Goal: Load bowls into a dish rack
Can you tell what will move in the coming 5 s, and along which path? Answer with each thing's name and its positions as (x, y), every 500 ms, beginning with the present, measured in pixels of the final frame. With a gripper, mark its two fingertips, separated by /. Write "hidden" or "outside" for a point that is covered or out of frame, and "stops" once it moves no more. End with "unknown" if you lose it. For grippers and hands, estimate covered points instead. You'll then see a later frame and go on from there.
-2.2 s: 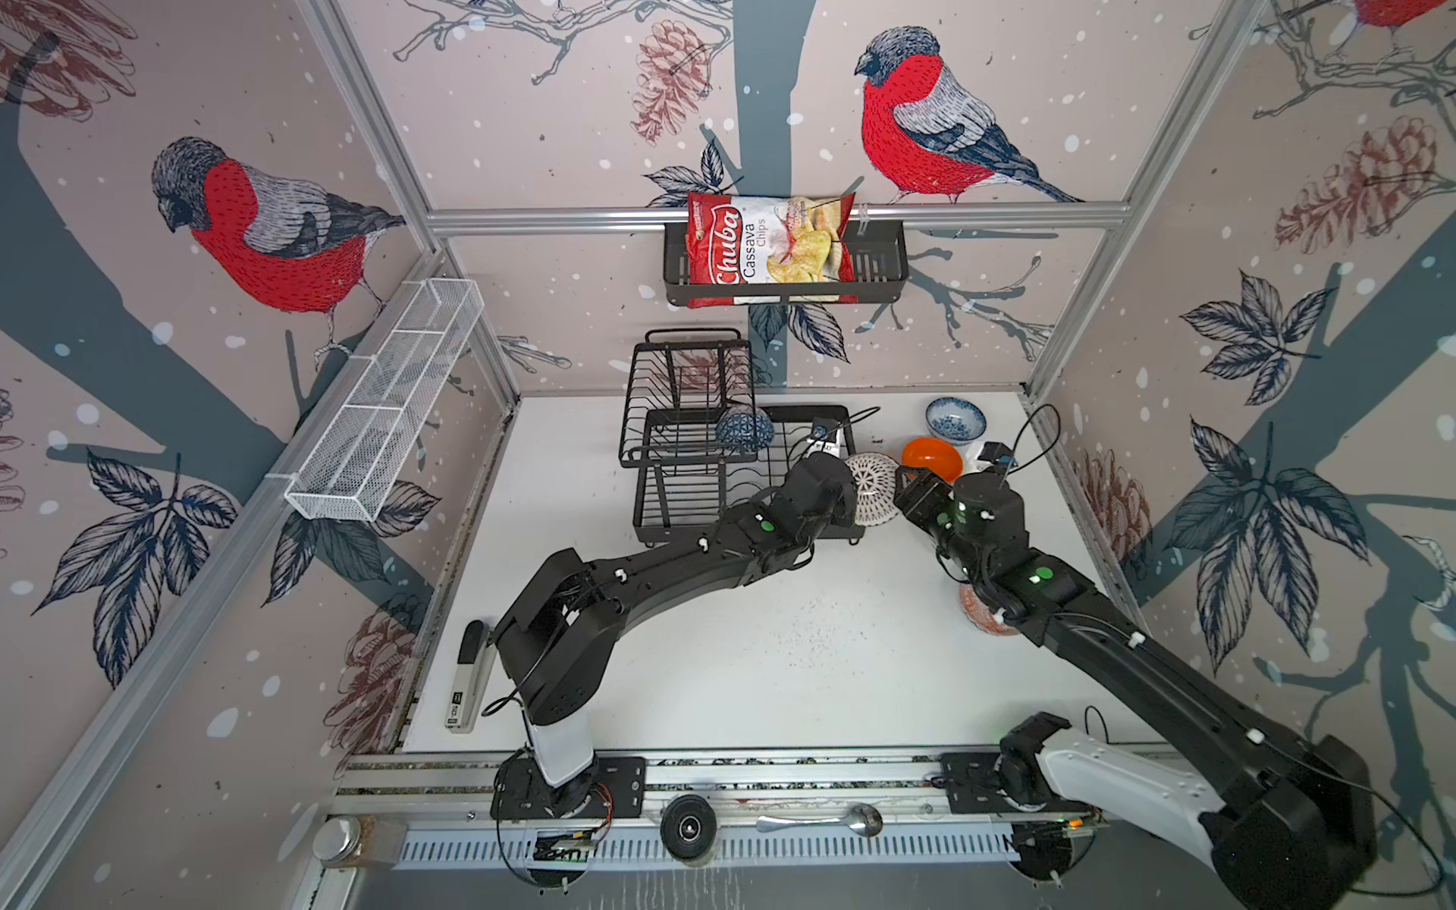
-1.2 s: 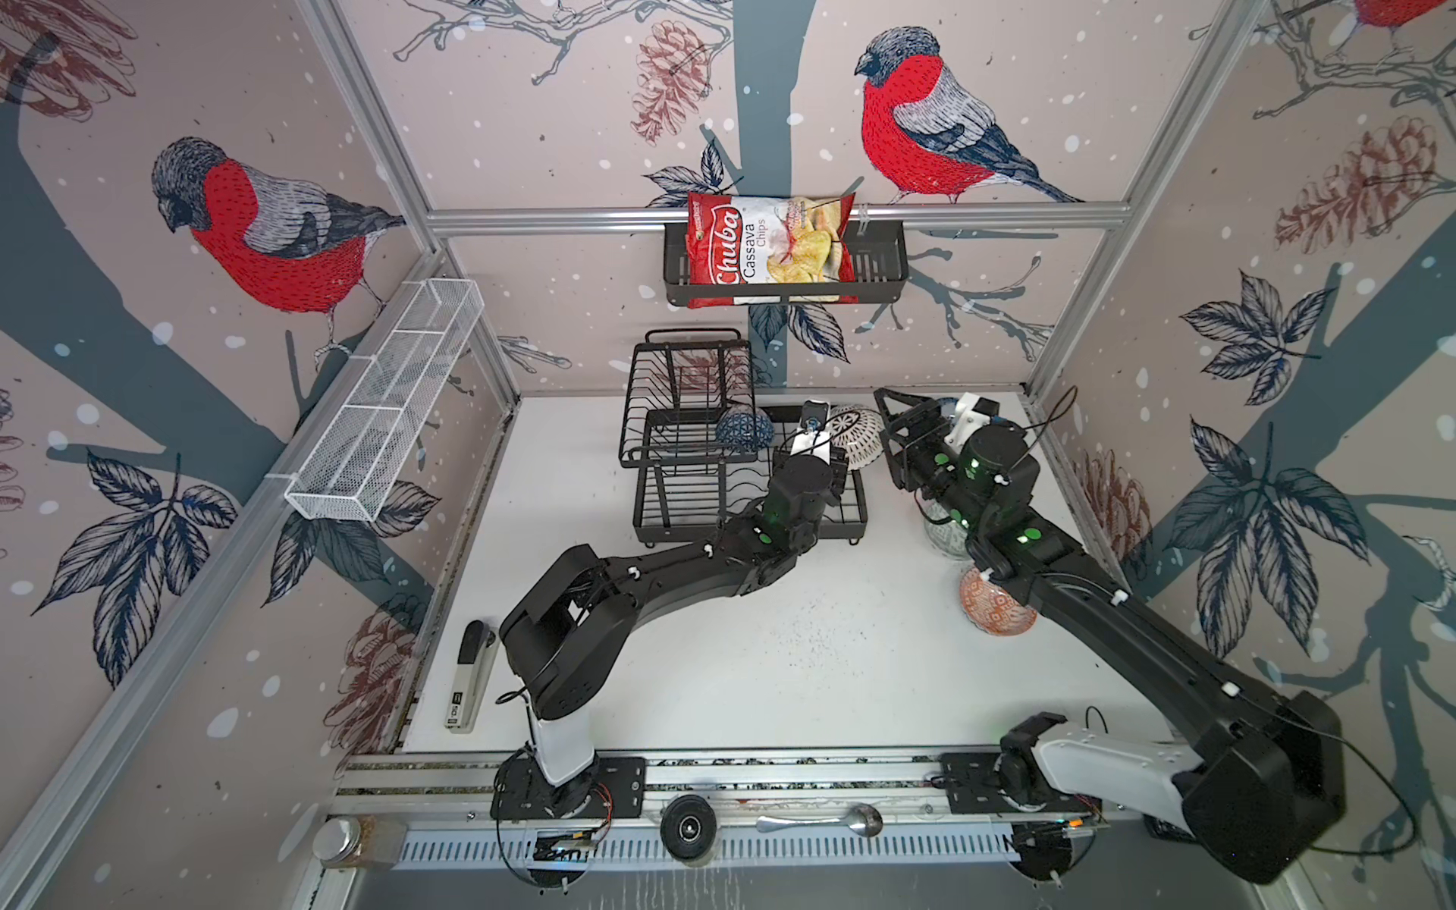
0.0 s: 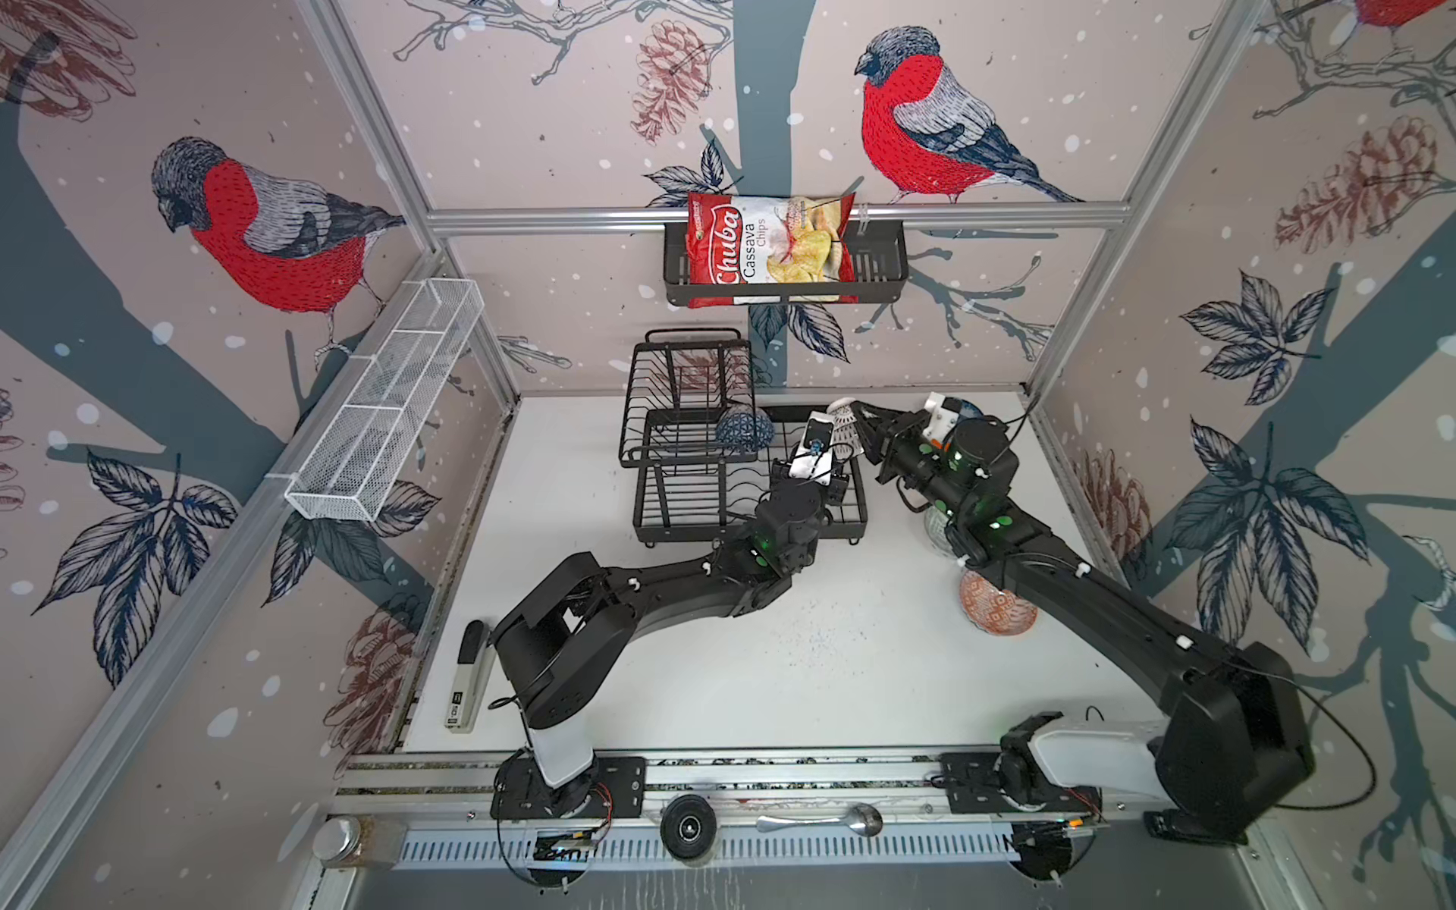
white lattice-patterned bowl: (842, 430) (863, 426) (863, 431) (835, 449) (797, 455) (768, 450) (754, 446) stops
robot's left gripper: (814, 428)/(826, 430) (790, 426)/(839, 436) (773, 417)/(838, 433) (732, 398)/(794, 421) (694, 405)/(752, 428) stops
robot's right gripper: (854, 404)/(853, 408) (871, 403)/(871, 406) (874, 406)/(873, 410) (842, 429)/(842, 432) (795, 432)/(796, 435) (766, 440)/(767, 443) (749, 435)/(749, 438) (735, 429)/(736, 431) (732, 434)/(732, 437) stops

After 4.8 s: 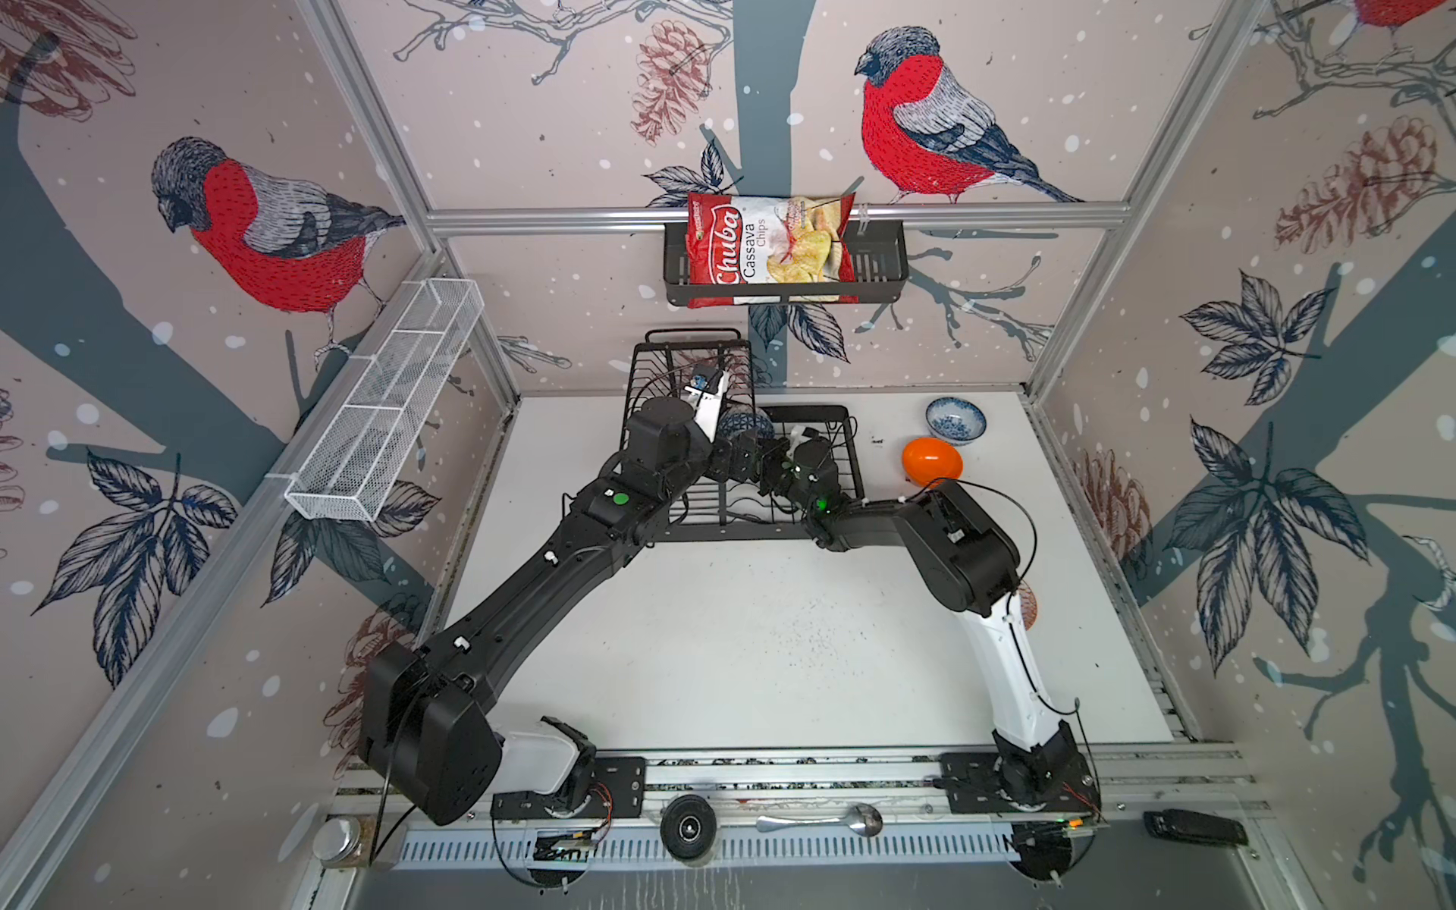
red patterned bowl: (996, 598) (996, 598) (996, 598) (996, 598) (996, 598) (996, 598) (996, 598) (996, 598) (996, 598) (988, 597) (955, 590)
robot's left gripper: (698, 409)/(755, 430) (697, 409)/(755, 430) (695, 409)/(753, 429) (688, 409)/(746, 428) (736, 408)/(795, 434) (806, 442)/(863, 476) (828, 460)/(885, 491) (836, 468)/(892, 499) (832, 472)/(889, 503) (829, 470)/(885, 501) (818, 469)/(876, 499)
robot's right gripper: (736, 437)/(736, 443) (736, 437)/(736, 444) (744, 433)/(745, 445) (766, 434)/(769, 449) (824, 424)/(832, 441) (917, 444)/(933, 467) (958, 482)/(987, 524) (961, 517)/(994, 562) (948, 540)/(983, 583) (924, 552)/(963, 590) (889, 550)/(929, 583)

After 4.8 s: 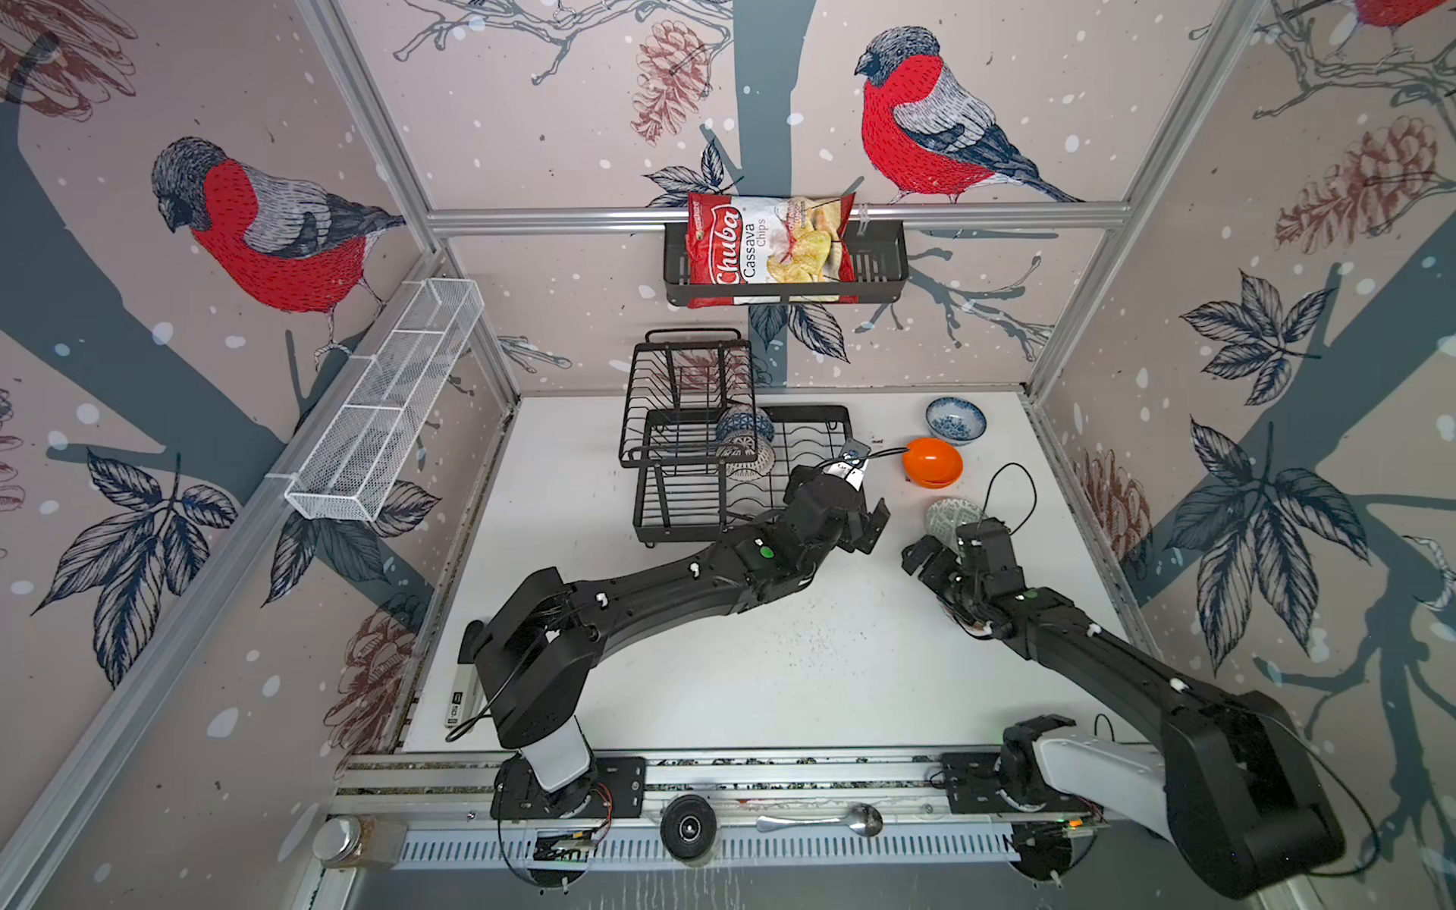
red patterned bowl: (976, 596) (930, 582) (910, 571) (907, 569) (906, 569) (903, 565) (901, 553) (898, 531) (882, 499) (867, 482) (855, 491)
robot's left gripper: (823, 471)/(879, 500) (809, 466)/(867, 494) (785, 459)/(845, 484) (803, 472)/(862, 497) (816, 499)/(871, 528) (810, 511)/(866, 535) (801, 510)/(858, 530) (801, 505)/(859, 519) (812, 493)/(865, 498) (814, 490)/(846, 490) (826, 488)/(828, 488)
robot's right gripper: (904, 553)/(944, 588) (851, 539)/(892, 569) (882, 517)/(926, 546) (928, 561)/(966, 589) (928, 576)/(949, 589) (930, 575)/(932, 577) (925, 567)/(928, 568) (923, 549)/(926, 551) (901, 500)/(903, 501) (896, 490)/(899, 491) (886, 497)/(889, 498)

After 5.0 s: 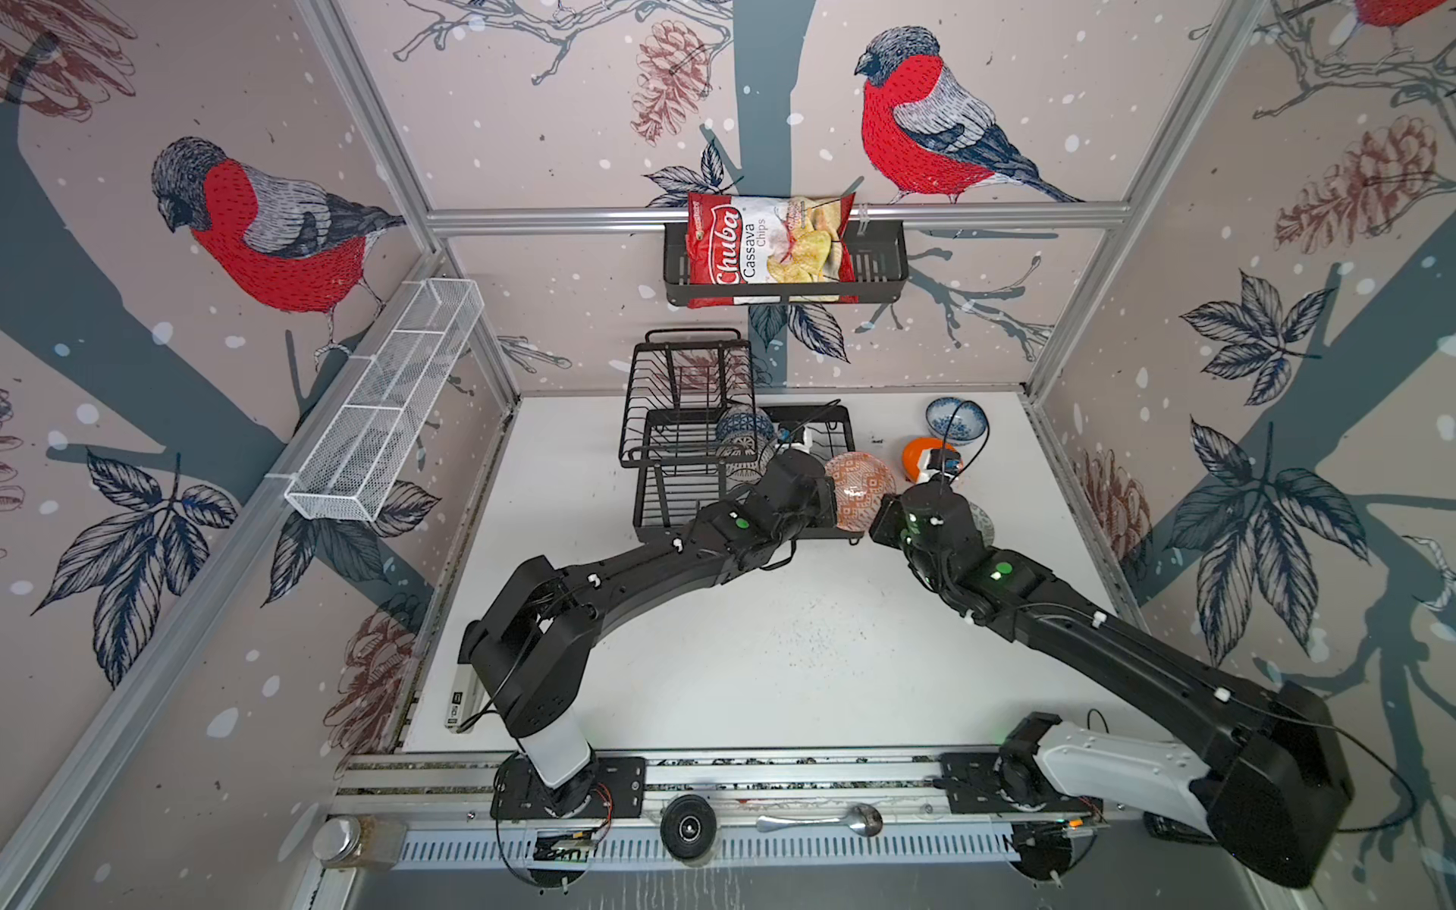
red patterned bowl: (855, 491) (849, 498) (842, 496) (833, 473) (824, 450) (821, 435) (826, 431) (832, 426) stops
robot's left gripper: (826, 488)/(828, 488) (824, 496)/(828, 496) (813, 491)/(817, 491) (803, 470)/(807, 470) (793, 452)/(797, 452) (783, 427)/(788, 426) (797, 420)/(802, 420) (803, 421)/(807, 421) (799, 425)/(804, 425) (801, 425)/(806, 425) (801, 426)/(815, 426)
robot's right gripper: (886, 497)/(889, 498) (879, 492)/(893, 498) (872, 486)/(904, 499) (876, 466)/(926, 488) (885, 429)/(925, 460) (872, 388)/(892, 426) (862, 370)/(864, 406) (852, 367)/(847, 398) (847, 383)/(844, 397) stops

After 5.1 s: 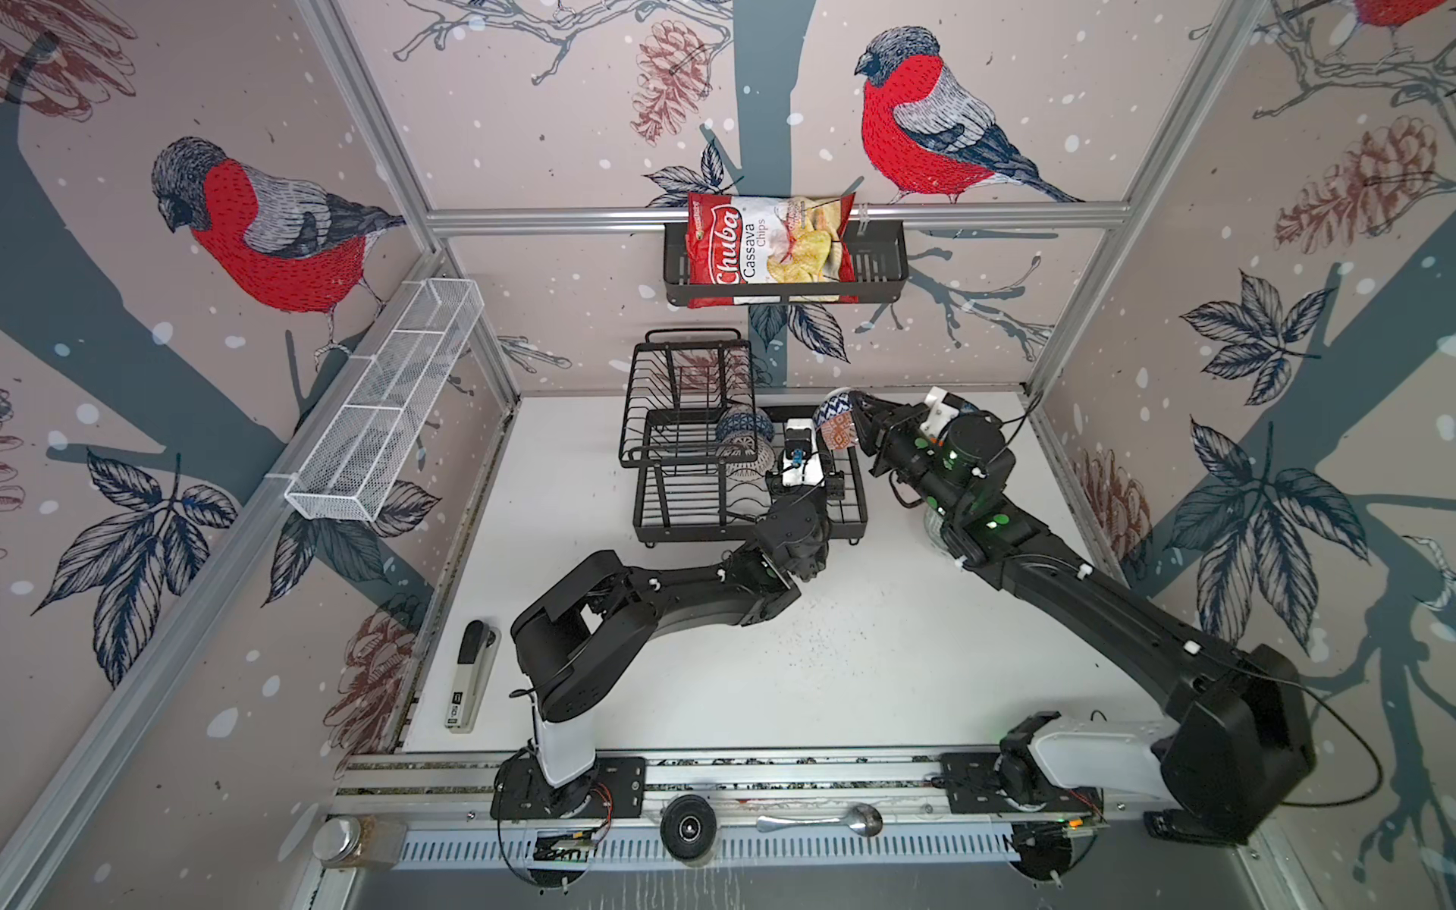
red patterned bowl: (840, 421) (853, 416) (864, 422) (860, 438) (832, 460) (805, 470) (780, 473) (763, 477) (748, 483) stops
robot's left gripper: (798, 426)/(817, 426) (775, 431)/(836, 430) (780, 431)/(844, 437) (777, 422)/(841, 437) (715, 386)/(779, 398) (714, 408)/(773, 424) (704, 410)/(760, 422) stops
robot's right gripper: (852, 393)/(851, 397) (863, 394)/(862, 397) (875, 396)/(875, 399) (870, 413)/(870, 416) (836, 440)/(836, 442) (804, 449)/(805, 451) (778, 450)/(778, 452) (761, 452)/(762, 454) (744, 455)/(745, 457) (734, 456)/(735, 458) (731, 459)/(731, 461)

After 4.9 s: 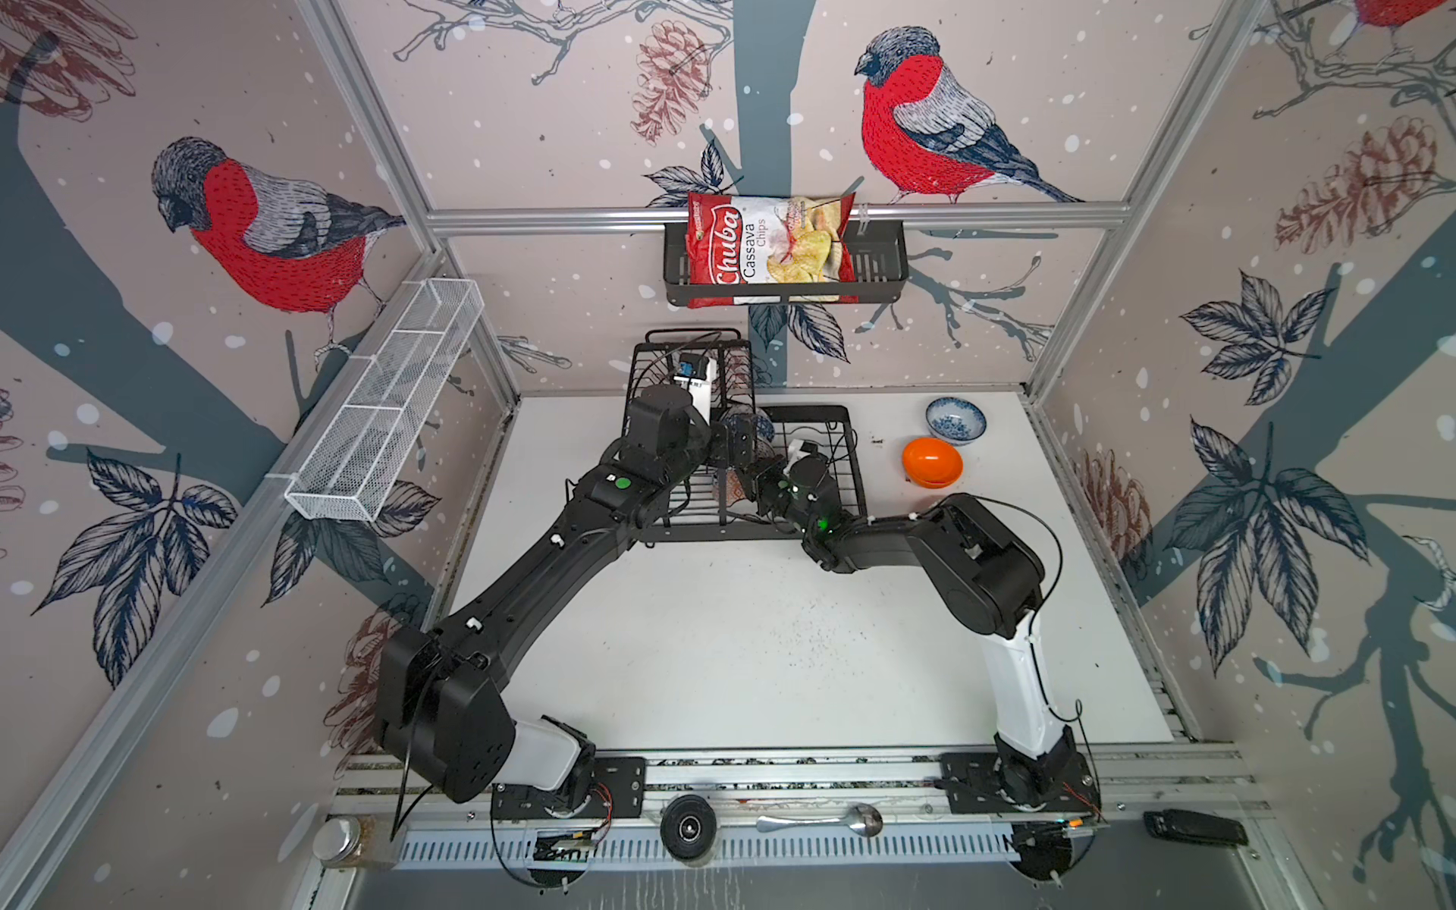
robot's left gripper: (699, 409)/(755, 419) (698, 409)/(754, 418) (698, 409)/(754, 419) (698, 409)/(754, 419) (698, 410)/(754, 419) (698, 409)/(754, 418) (701, 412)/(756, 422) (774, 430)/(826, 459) (843, 458)/(894, 492) (857, 476)/(909, 501) (860, 483)/(912, 505)
robot's right gripper: (731, 458)/(731, 461) (739, 467)/(739, 470) (735, 470)/(734, 476) (734, 471)/(733, 479) (741, 469)/(740, 480) (756, 464)/(756, 477) (804, 445)/(810, 463) (891, 449)/(911, 480) (979, 477)/(1009, 522) (976, 506)/(1006, 551) (964, 520)/(989, 554)

